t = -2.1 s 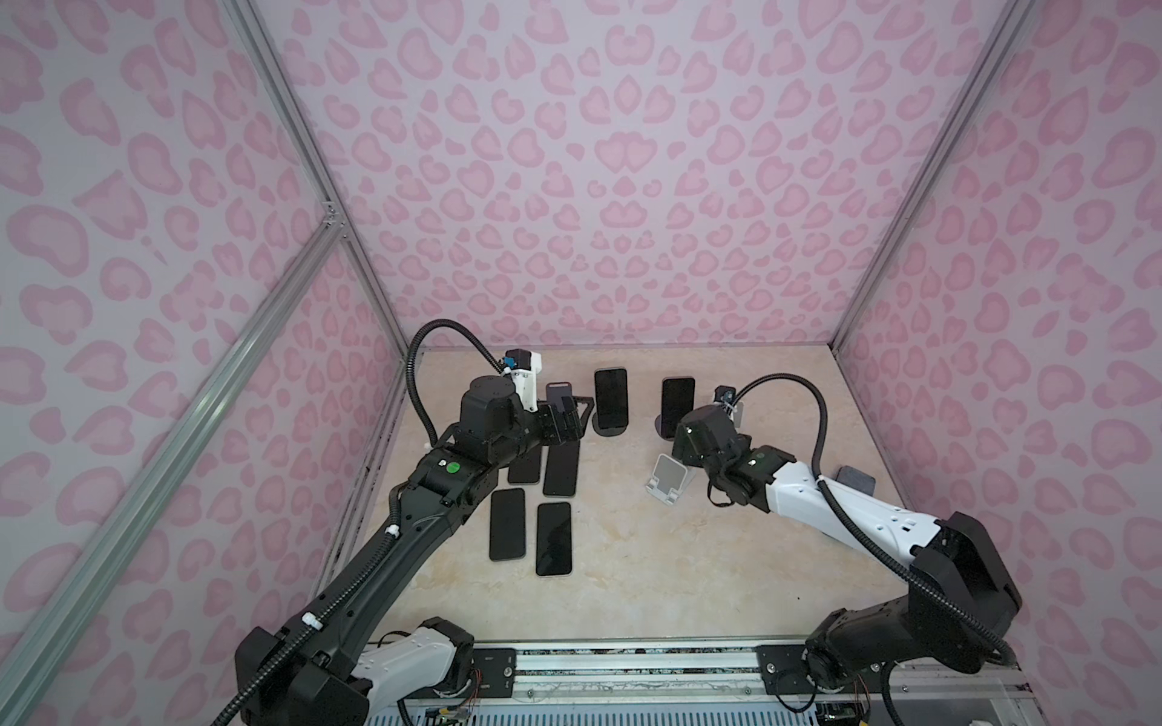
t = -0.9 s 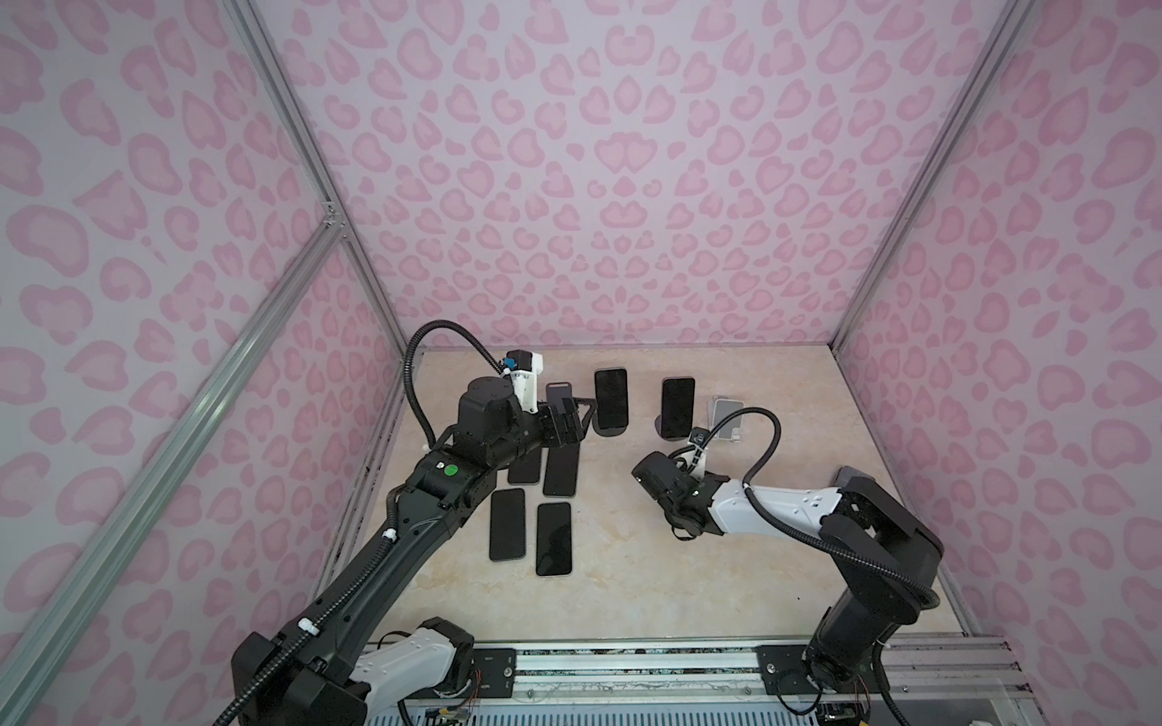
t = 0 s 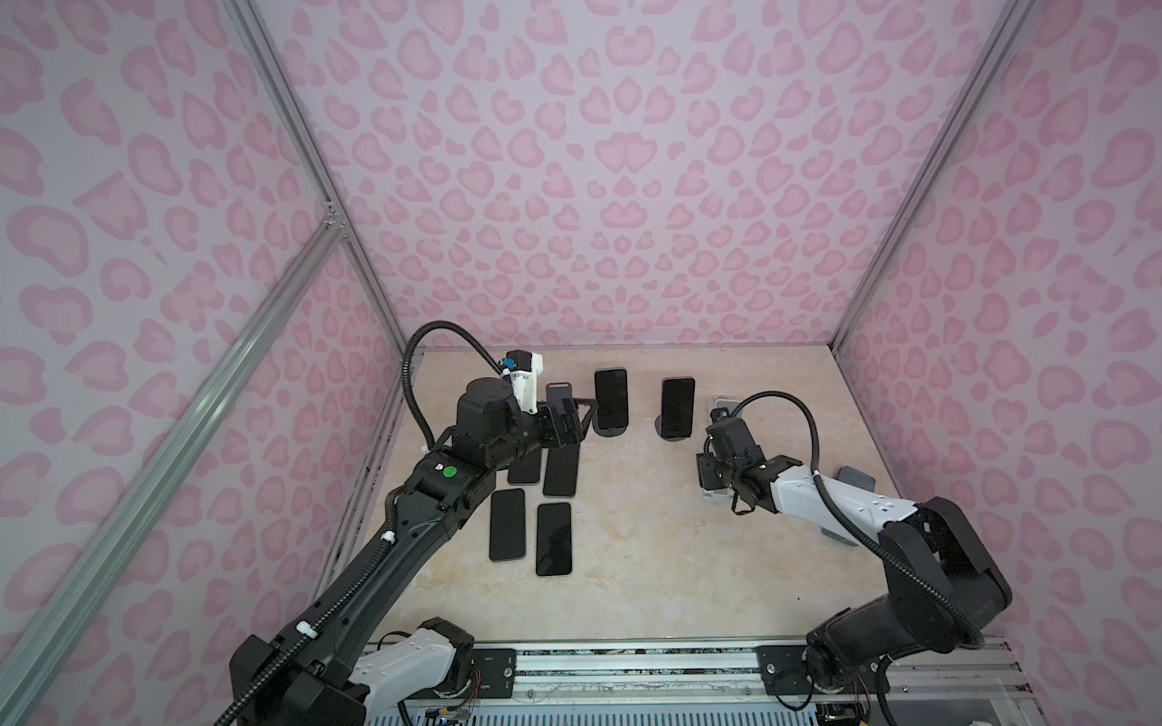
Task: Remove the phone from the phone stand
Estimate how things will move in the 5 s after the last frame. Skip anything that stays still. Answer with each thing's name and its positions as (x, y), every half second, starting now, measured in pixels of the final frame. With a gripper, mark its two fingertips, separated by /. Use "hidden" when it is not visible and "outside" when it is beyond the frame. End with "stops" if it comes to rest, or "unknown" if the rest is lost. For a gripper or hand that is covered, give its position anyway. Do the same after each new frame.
black smartphone: (677, 407) (677, 407) (677, 407) (677, 407) (677, 407) (677, 407) (677, 407) (678, 406) (675, 406) (655, 422) (628, 455)
robot's left gripper: (556, 405)/(595, 403) (557, 403)/(597, 402) (549, 402)/(591, 399) (530, 405)/(574, 400) (532, 403)/(576, 400) (541, 403)/(583, 401) (544, 404)/(585, 402) (546, 405)/(587, 403) (547, 404)/(588, 401) (546, 403)/(587, 399) (534, 402)/(576, 394)
robot's right gripper: (703, 464)/(731, 461) (712, 457)/(753, 454) (687, 416)/(728, 416) (677, 385)/(724, 389) (661, 371)/(704, 369) (655, 379)/(697, 376) (655, 387)/(695, 386) (659, 395)/(691, 396) (661, 389)/(692, 389) (638, 398)/(672, 395) (611, 442)/(646, 437)

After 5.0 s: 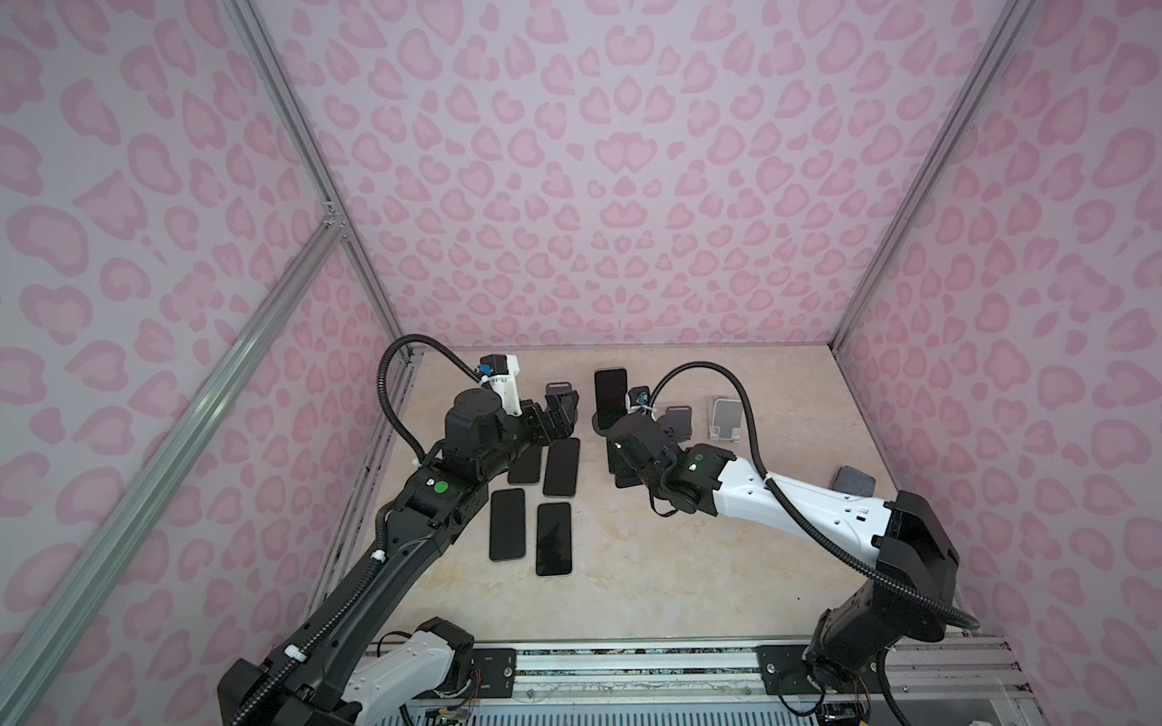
black smartphone: (628, 456) (626, 495) (616, 528) (610, 540) (607, 546) stops
robot's left gripper: (534, 402)/(576, 394) (529, 405)/(570, 393) (519, 403)/(558, 389) (519, 402)/(557, 388) (516, 403)/(554, 389) (517, 403)/(555, 389) (516, 403)/(553, 388) (514, 402)/(552, 388) (515, 403)/(553, 388) (533, 405)/(570, 392) (550, 420)/(588, 409)
robot's right gripper: (611, 442)/(646, 437) (611, 479)/(647, 477) (596, 511)/(630, 510) (589, 525)/(622, 524) (589, 525)/(623, 525) (586, 520)/(619, 521) (580, 517)/(616, 519) (587, 528)/(621, 528) (580, 537)/(621, 536) (582, 508)/(627, 502) (607, 459)/(654, 453)

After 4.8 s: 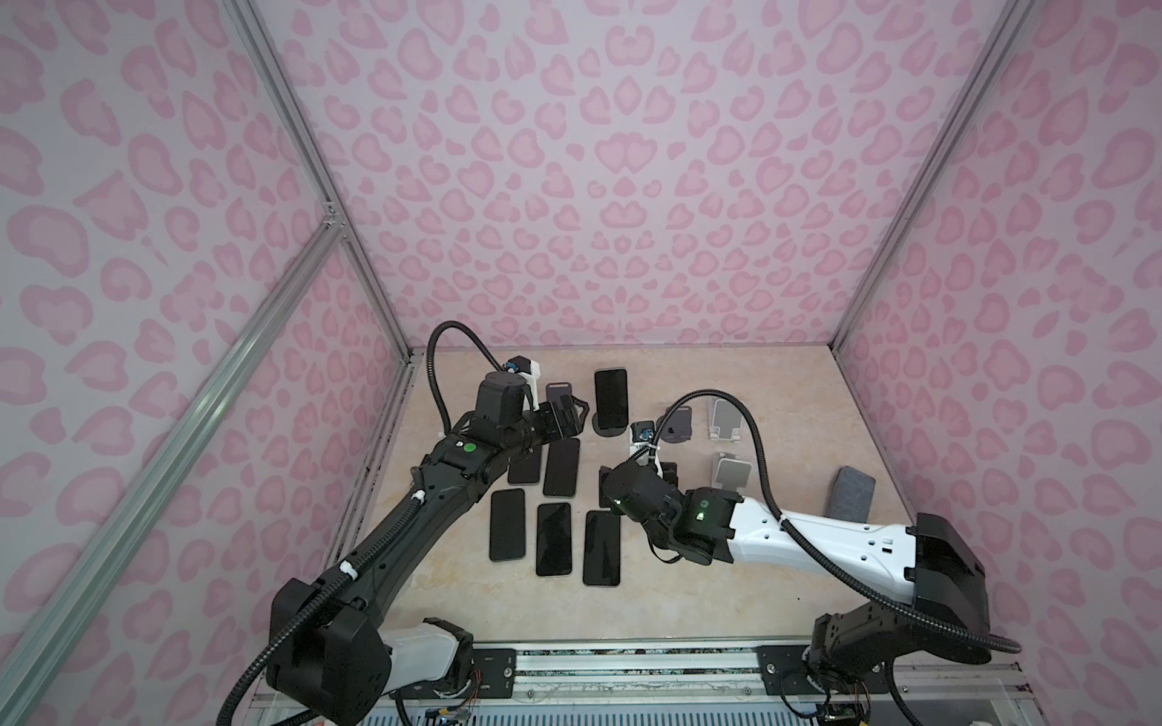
robot's left gripper: (550, 417)/(588, 407) (547, 419)/(585, 407) (531, 415)/(570, 401) stops
robot's right gripper: (602, 470)/(647, 465) (627, 442)/(669, 442) (610, 412)/(657, 405) (595, 399)/(641, 392) (589, 381)/(633, 374) (590, 385)/(632, 379) (591, 386)/(631, 381) (594, 391)/(631, 388) (594, 391)/(627, 389) (597, 389)/(628, 387) (602, 381)/(635, 379)

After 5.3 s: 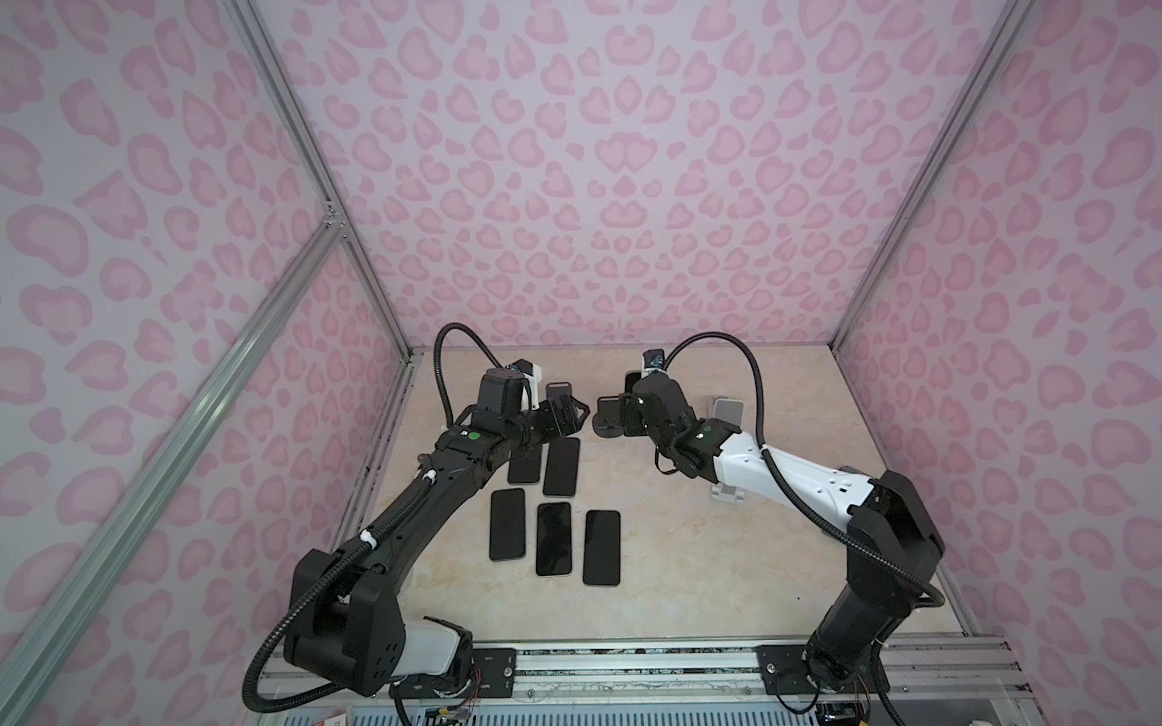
black smartphone: (641, 401) (652, 425) (649, 444) (623, 448) (606, 454) (605, 463) stops
robot's left gripper: (555, 423)/(589, 410) (581, 432)/(619, 427) (569, 422)/(608, 417) (523, 413)/(564, 399) (516, 411)/(556, 395) stops
robot's right gripper: (623, 395)/(657, 392) (649, 429)/(685, 426) (635, 438)/(670, 434) (604, 432)/(640, 431) (590, 444)/(624, 444) (591, 451)/(623, 452) (589, 458)/(620, 459) stops

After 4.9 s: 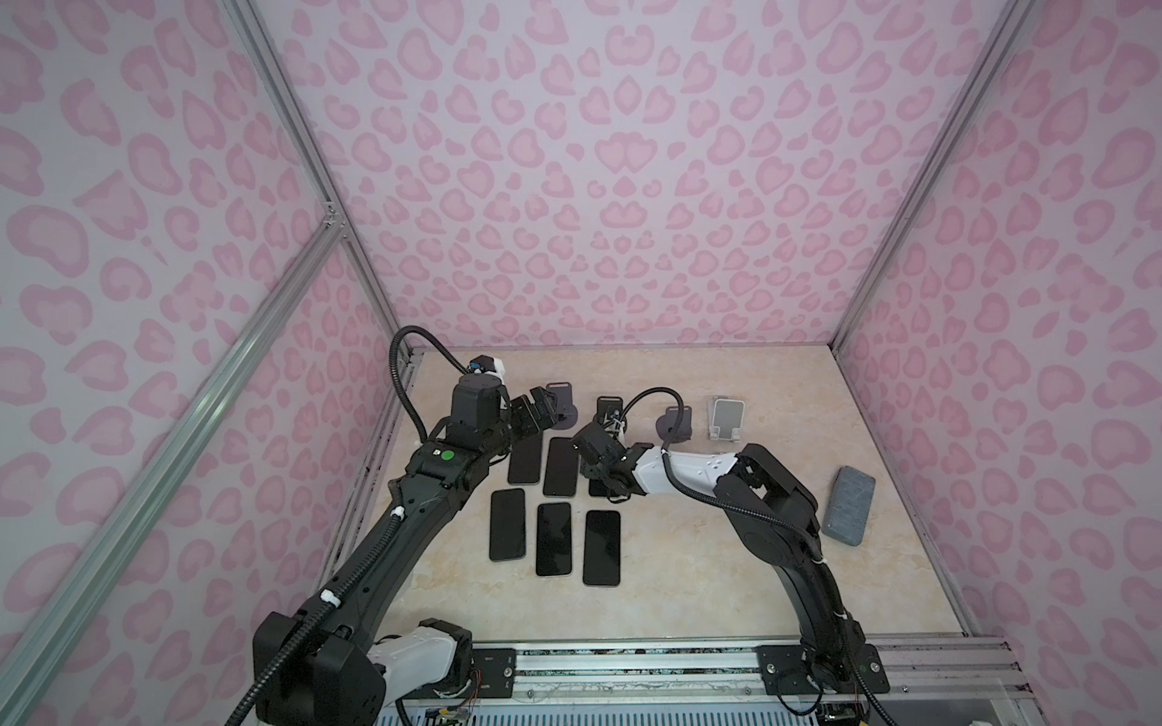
robot's left gripper: (516, 413)/(555, 396) (516, 413)/(555, 396) (517, 413)/(555, 396) (520, 414)/(558, 398) (522, 395)/(564, 388) (476, 418)/(526, 411) (450, 459)/(502, 453) (442, 466)/(490, 461) (440, 443)/(486, 437) stops
robot's right gripper: (588, 457)/(619, 460) (587, 458)/(618, 461) (585, 462)/(617, 465) (580, 447)/(614, 448) (628, 436)/(667, 432) (718, 446)/(773, 442) (777, 419)/(835, 425) (785, 437)/(838, 447) (778, 443)/(829, 451) (778, 446)/(828, 455) (779, 437)/(827, 447)

